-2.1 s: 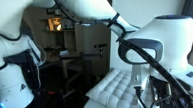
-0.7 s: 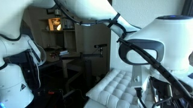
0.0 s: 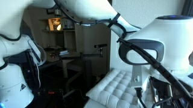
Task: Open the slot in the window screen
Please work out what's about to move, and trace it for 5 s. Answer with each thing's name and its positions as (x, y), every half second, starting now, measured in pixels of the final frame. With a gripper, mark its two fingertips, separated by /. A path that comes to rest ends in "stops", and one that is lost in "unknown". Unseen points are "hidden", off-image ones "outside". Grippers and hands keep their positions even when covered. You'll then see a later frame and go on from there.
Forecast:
gripper: outside/(160, 96) outside/(159, 97) outside/(160, 99) outside/(168, 101) outside/(171, 104) outside outside outside stops

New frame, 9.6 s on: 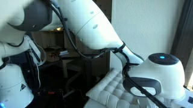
gripper: outside outside/(155, 105) outside/(154, 106) outside/(154, 106) outside/(154, 106) outside/(154, 106) outside/(154, 106) outside/(159, 106) outside/(163, 107) stops

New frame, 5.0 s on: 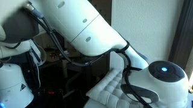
gripper: outside/(163, 107) outside/(163, 107) outside/(163, 107) outside outside outside outside outside outside outside outside

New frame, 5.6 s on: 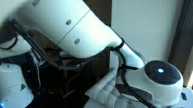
gripper: outside outside outside outside outside (164, 107)/(164, 107) outside/(164, 107) outside/(164, 107) outside outside outside

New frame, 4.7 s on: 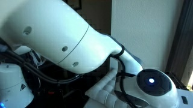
gripper: outside outside outside outside outside outside outside (168, 105)/(168, 105) (164, 103)/(164, 103) (161, 101)/(161, 101) (163, 98)/(162, 98)

